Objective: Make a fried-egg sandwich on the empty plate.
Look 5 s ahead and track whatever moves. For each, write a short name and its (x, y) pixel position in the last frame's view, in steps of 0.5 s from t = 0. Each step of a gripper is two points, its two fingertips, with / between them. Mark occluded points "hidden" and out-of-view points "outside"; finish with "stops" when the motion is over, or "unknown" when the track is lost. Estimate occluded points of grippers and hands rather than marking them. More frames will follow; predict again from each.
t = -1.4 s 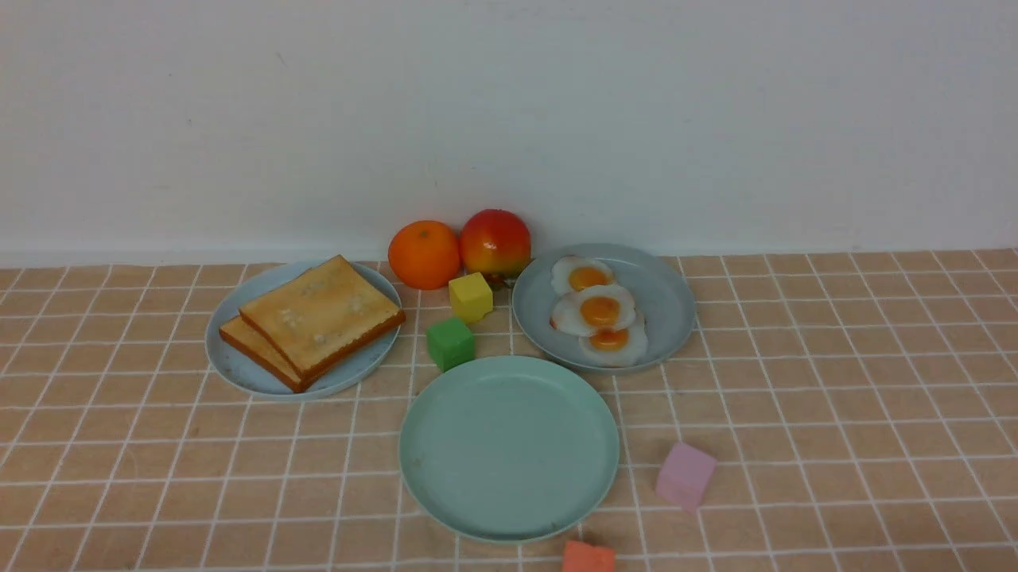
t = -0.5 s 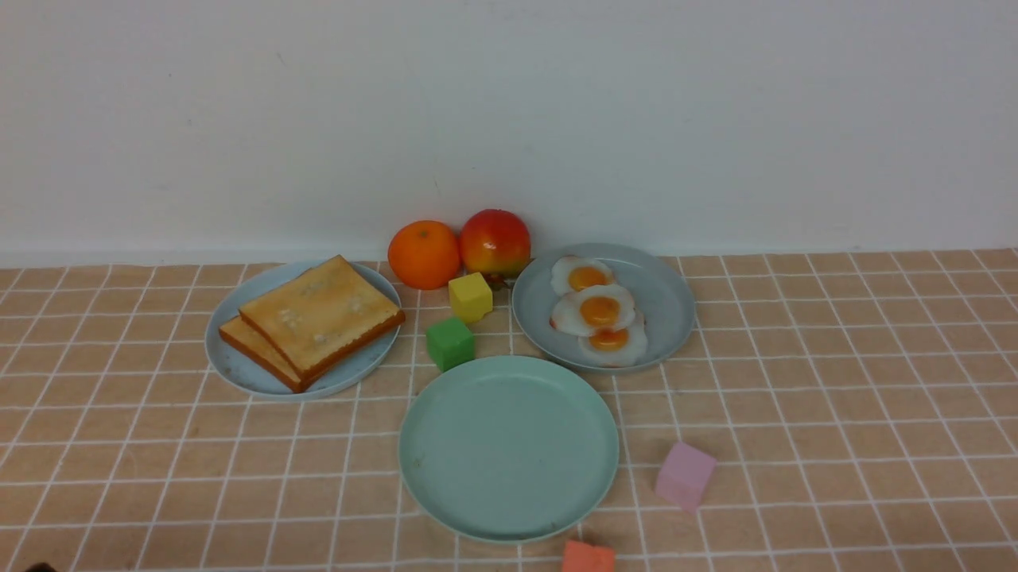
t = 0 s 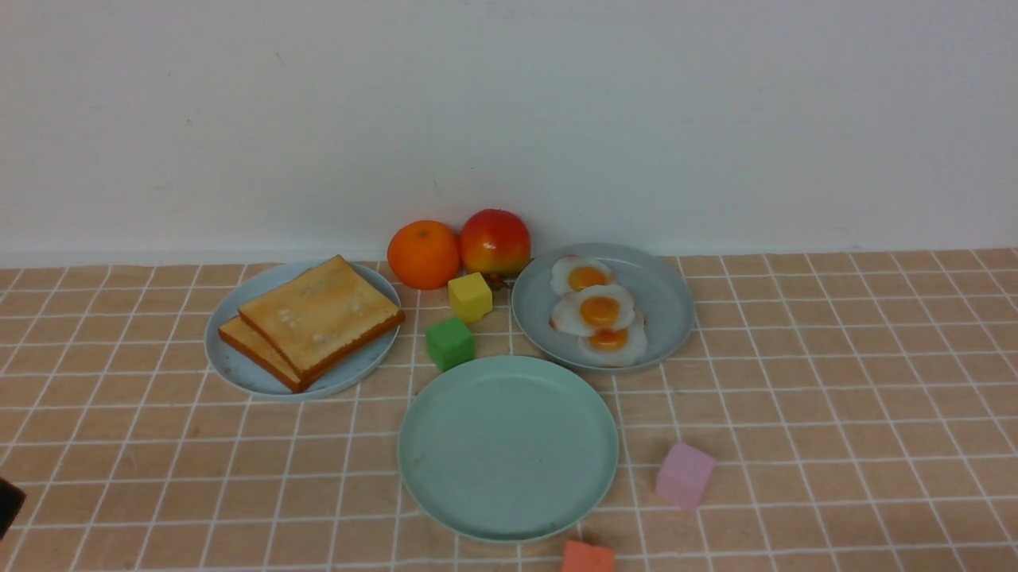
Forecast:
toast slice: (321, 315) (321, 315) (321, 315) (320, 312) (316, 305) (336, 316) (448, 393) (513, 444) stops
robot's left gripper: outside (262, 485)/(262, 485) (342, 317)/(342, 317) (321, 324)/(350, 350) (331, 323)/(355, 351) (329, 281)/(344, 296) (505, 429)/(514, 453) (512, 457)/(517, 481) (492, 367)/(538, 429) (314, 398)/(314, 398) (214, 458)/(214, 458)
robot's right gripper: outside outside outside outside outside outside outside outside outside (773, 320)/(813, 321) (645, 291)/(677, 294)

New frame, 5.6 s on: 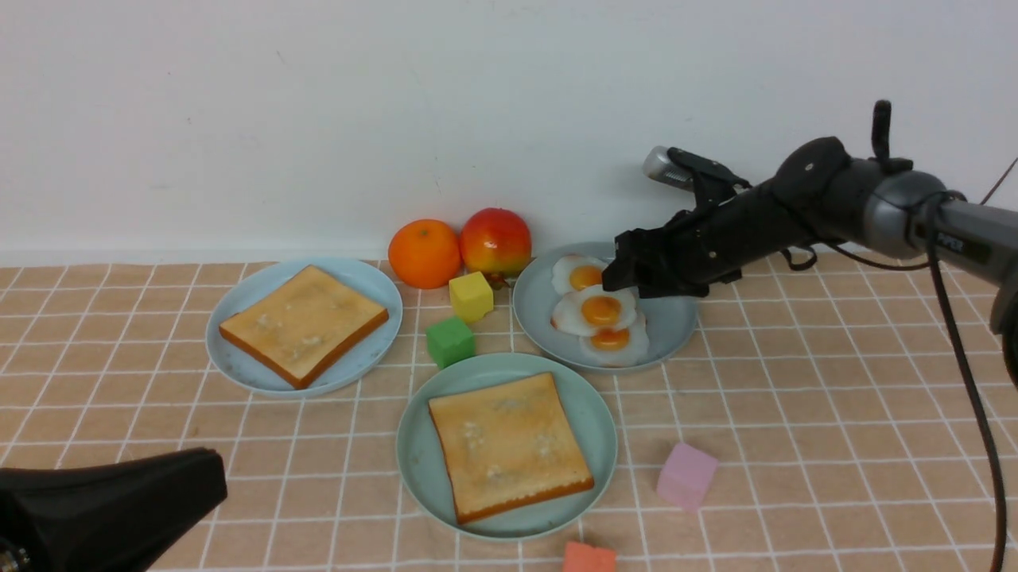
fried egg: (593, 310) (593, 310) (593, 310) (591, 308) (597, 303) (580, 327) (521, 396) (517, 447) stops
robot's left gripper: (214, 472)/(214, 472) (213, 493)/(213, 493) (213, 494)/(213, 494) (213, 494)/(213, 495) (208, 485)/(209, 486) (185, 489)/(187, 491) (178, 499)/(182, 501) (177, 497)/(183, 502) (273, 537)/(273, 537) (312, 362)/(312, 362) (286, 339)/(321, 359)
robot's right gripper: (606, 280)/(638, 287) (597, 271)/(629, 279) (597, 282)/(623, 288) (602, 281)/(612, 284) (617, 259)/(623, 261) (530, 309)/(536, 311) (498, 367)/(504, 369) (508, 391)/(547, 398) (689, 293)/(711, 289) (956, 414)/(960, 414) outside

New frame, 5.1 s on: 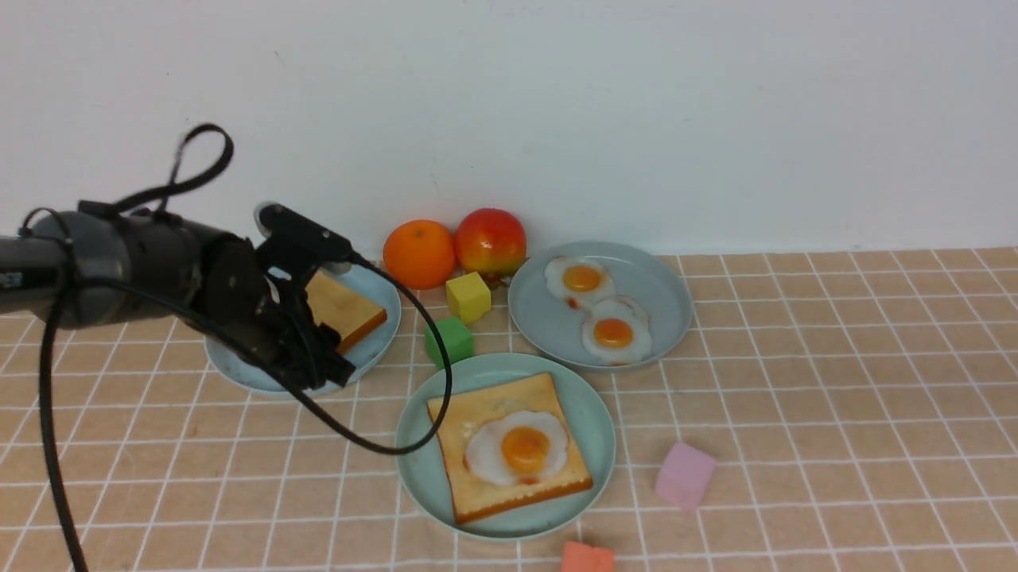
toast slice: (304, 326) (300, 316) (375, 347) (502, 422) (513, 433) (514, 437) stops
robot's left gripper: (287, 343)/(325, 365) (306, 365)/(310, 368) (355, 329)/(356, 330) (474, 452)/(474, 453) (480, 476)/(480, 477) (475, 478)/(481, 497) (478, 431)/(497, 476) (271, 432)/(272, 432) (175, 525)/(175, 525) (179, 531)/(179, 531) (182, 536)/(182, 536)

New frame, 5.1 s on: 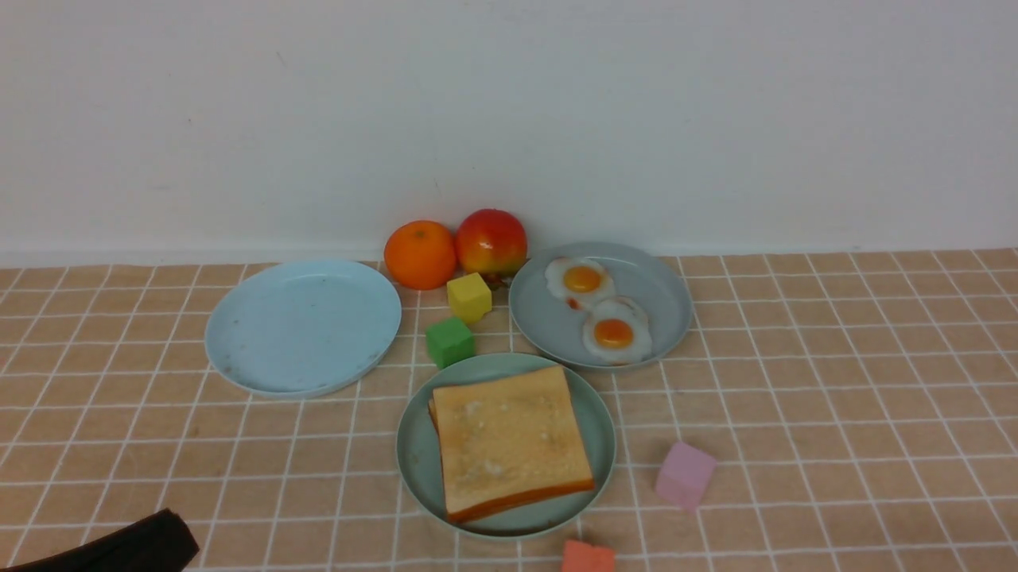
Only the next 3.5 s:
robot's left gripper: (182, 536)/(182, 536) (182, 536)/(183, 538) (182, 537)/(184, 538) (95, 469)/(95, 469) outside outside stops

